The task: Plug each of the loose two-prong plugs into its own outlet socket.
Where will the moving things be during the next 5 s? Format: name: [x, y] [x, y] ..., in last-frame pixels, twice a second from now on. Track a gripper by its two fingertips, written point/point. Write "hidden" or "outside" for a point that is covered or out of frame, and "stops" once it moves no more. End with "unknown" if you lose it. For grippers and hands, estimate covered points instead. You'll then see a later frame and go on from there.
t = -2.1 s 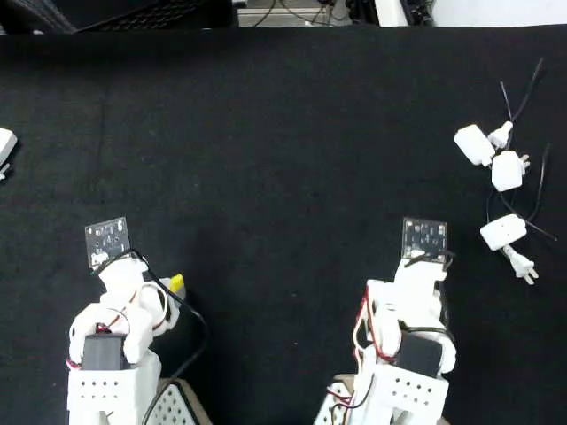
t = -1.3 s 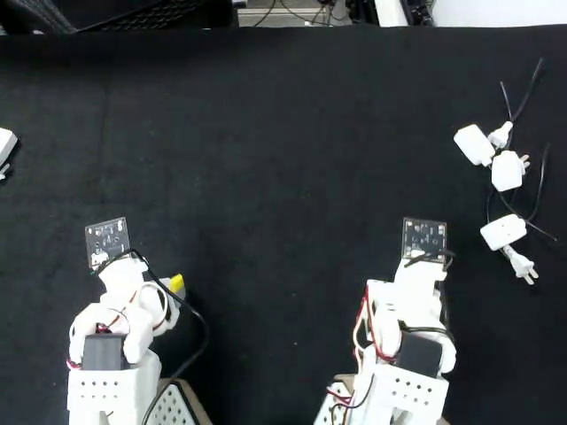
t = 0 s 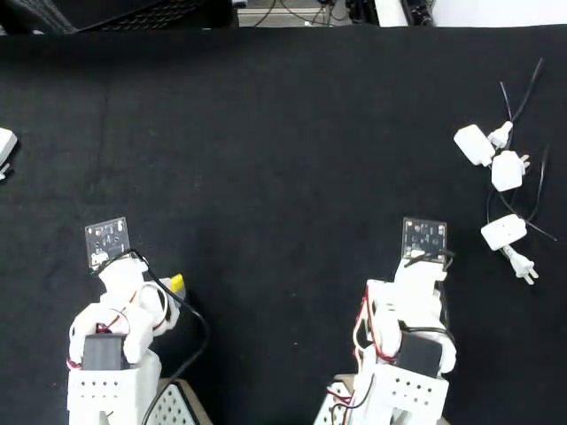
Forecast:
right gripper: [396, 290]/[416, 293] [409, 280]/[431, 283] [452, 282]/[471, 292] [471, 279]/[491, 291] [472, 273]/[496, 283] [484, 252]/[513, 268] [492, 234]/[521, 259] [496, 219]/[519, 251] [497, 211]/[515, 244] [496, 207]/[513, 237] [495, 203]/[510, 229]

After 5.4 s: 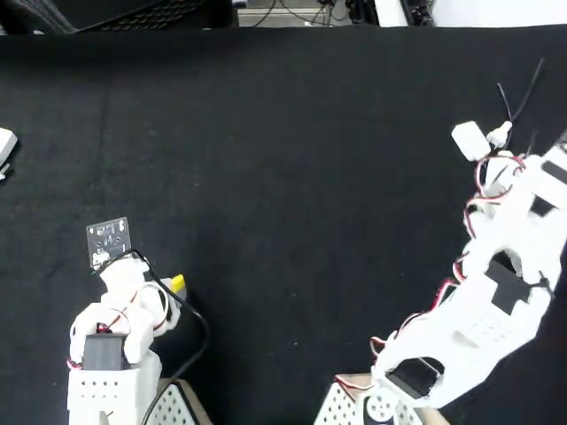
white outlet socket with black cord: hidden hidden hidden hidden [251, 274] [251, 270] [251, 269] [227, 245] hidden hidden hidden
white outlet socket with black cord: [471, 143] [445, 131] [435, 126] stops
white outlet socket with black cord: [501, 170] [463, 162] [447, 158] stops
white two-prong plug with black cord: [500, 135] [486, 130] [481, 128] stops
left gripper: [153, 276]/[182, 274] [153, 276]/[182, 274] [153, 276]/[182, 274] [153, 276]/[182, 274] [153, 276]/[182, 274] [153, 276]/[182, 274] [153, 276]/[182, 274] [153, 276]/[182, 274] [173, 258]/[205, 258] [199, 235]/[234, 238] [220, 209]/[258, 216]
right gripper: [494, 199]/[509, 223] [396, 199]/[405, 188] [333, 217]/[339, 192] [294, 249]/[298, 223] [256, 281]/[257, 253] [248, 284]/[249, 257] [248, 283]/[249, 256] [223, 259]/[228, 232] [228, 222]/[237, 197] [242, 183]/[256, 160] [252, 152]/[270, 130]

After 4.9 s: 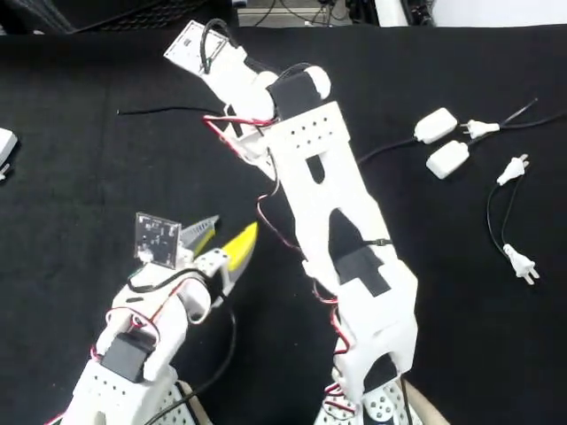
left gripper: [219, 216]/[257, 222] [222, 182]/[263, 189] [223, 188]/[263, 196] [222, 190]/[262, 199] [220, 190]/[260, 201] [219, 191]/[258, 203] [211, 195]/[249, 206] [168, 218]/[204, 215] [148, 232]/[184, 223] [159, 232]/[195, 225] [159, 232]/[195, 225]
right gripper: [252, 152]/[270, 131] [249, 149]/[267, 127] [242, 154]/[260, 133] [243, 167]/[261, 146] [249, 184]/[267, 163] [256, 206]/[273, 185] [267, 227]/[289, 206] [275, 228]/[307, 207] [305, 228]/[345, 211] [335, 241]/[374, 228] [310, 278]/[345, 261]

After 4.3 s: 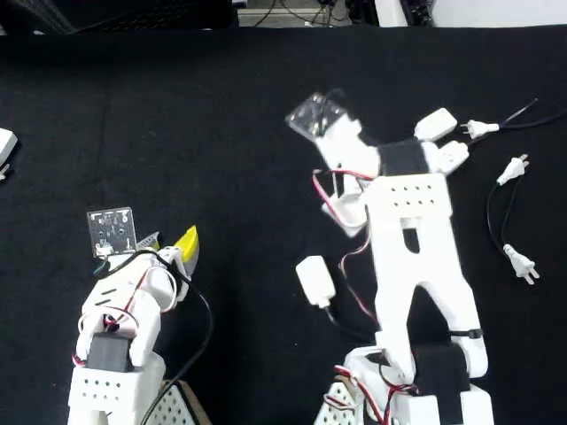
white outlet socket with black cord: [315, 282] [313, 283] [309, 286] [293, 295] [276, 304] [276, 311] [277, 310] [286, 286] [290, 283] [273, 289] [268, 288]
right gripper: [345, 226]/[385, 214] [320, 263]/[356, 248] [297, 295]/[329, 276] [282, 304]/[309, 286] [268, 313]/[289, 296] [268, 322]/[288, 302] [273, 323]/[284, 297] [283, 301]/[290, 273] [287, 299]/[294, 270] [285, 306]/[289, 271] [287, 291]/[289, 254]

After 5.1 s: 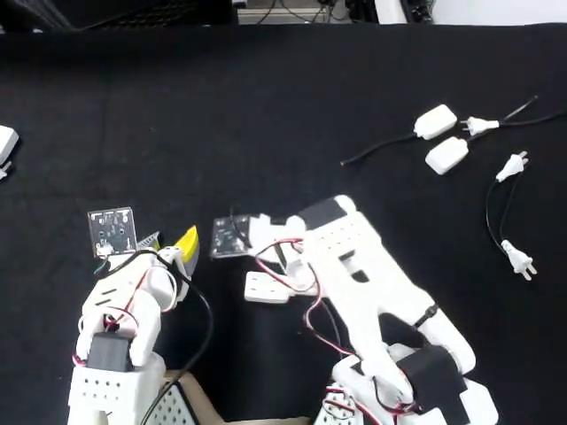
white outlet socket with black cord: [268, 288] [268, 288] [268, 288] [268, 287] [263, 283] [260, 251] [252, 241] [244, 231] stops
right gripper: [288, 287]/[289, 250] [274, 303]/[277, 266] [268, 307]/[273, 273] [266, 303]/[271, 273] [262, 298]/[267, 269] [258, 265]/[263, 236] [250, 255]/[255, 227] [243, 246]/[247, 217] [258, 241]/[262, 205] [344, 217]/[351, 183] [464, 221]/[479, 193]

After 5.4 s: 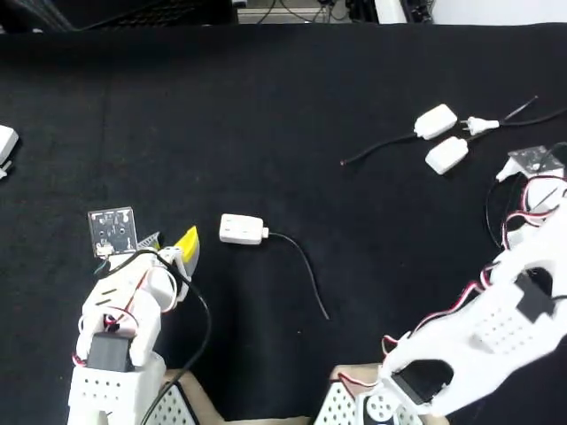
white two-prong plug with black cord: hidden [518, 259] [516, 259] [509, 247] [444, 224] [348, 210] [276, 209] [254, 210] [237, 225] [233, 222] [232, 214]
left gripper: [159, 232]/[195, 225] [159, 232]/[195, 225] [159, 232]/[195, 225] [159, 232]/[195, 225] [159, 232]/[195, 225] [159, 232]/[195, 225] [159, 208]/[196, 202] [183, 194]/[221, 193] [189, 196]/[228, 197] stops
right gripper: [512, 260]/[534, 235] [512, 269]/[535, 247] [510, 267]/[525, 253] [503, 256]/[518, 243] [440, 233]/[453, 219] [345, 220]/[356, 203] [272, 219]/[285, 204] [249, 220]/[263, 205] [232, 234]/[245, 219] [226, 233]/[242, 221] [223, 226]/[242, 219]

